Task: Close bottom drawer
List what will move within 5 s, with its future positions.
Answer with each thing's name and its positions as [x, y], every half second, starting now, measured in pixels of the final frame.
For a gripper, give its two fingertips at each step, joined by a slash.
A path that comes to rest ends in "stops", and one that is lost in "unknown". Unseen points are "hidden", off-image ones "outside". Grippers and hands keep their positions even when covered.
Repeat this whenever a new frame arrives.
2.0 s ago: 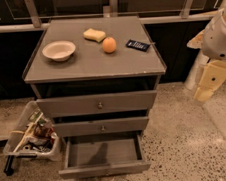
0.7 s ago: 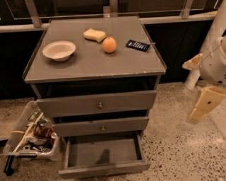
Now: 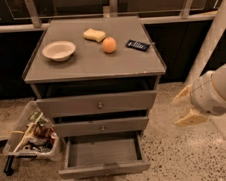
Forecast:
robot gripper with yellow fingers: [171, 103]/[174, 123] [168, 110]/[169, 115] [160, 115]/[161, 121] [153, 120]/[154, 125] [146, 125]/[147, 129] [141, 129]/[142, 132] [138, 131]/[138, 134] [136, 138]/[136, 141] [135, 146]/[136, 148] [134, 147]/[134, 149] [131, 150]/[131, 152]

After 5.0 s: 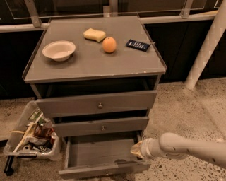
gray wooden drawer with knob: [105, 156] [105, 156] [105, 156] [105, 156] [105, 156] [105, 156] [105, 156] [105, 156] [105, 156] [104, 154] [104, 149]
robot gripper with yellow fingers: [131, 150]/[131, 152] [129, 154]/[129, 157] [128, 160]/[128, 162] [128, 164]/[128, 166] [127, 168]/[127, 170] [126, 171]/[126, 173] [124, 175]/[124, 177] [124, 175]/[124, 177] [123, 173]/[123, 179] [122, 167]/[122, 177] [120, 159]/[120, 165]

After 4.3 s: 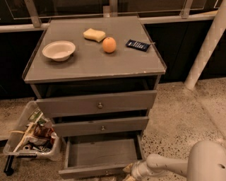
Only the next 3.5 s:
gray wooden drawer with knob: [105, 156] [104, 150] [103, 145] [103, 139] [102, 136] stops
robot gripper with yellow fingers: [123, 170]/[123, 180] [121, 162]/[121, 169] [119, 154]/[119, 158] [119, 145]/[118, 147] [120, 145]/[120, 147] [122, 145]/[122, 147] [123, 145]/[123, 147] [123, 143]/[122, 152]

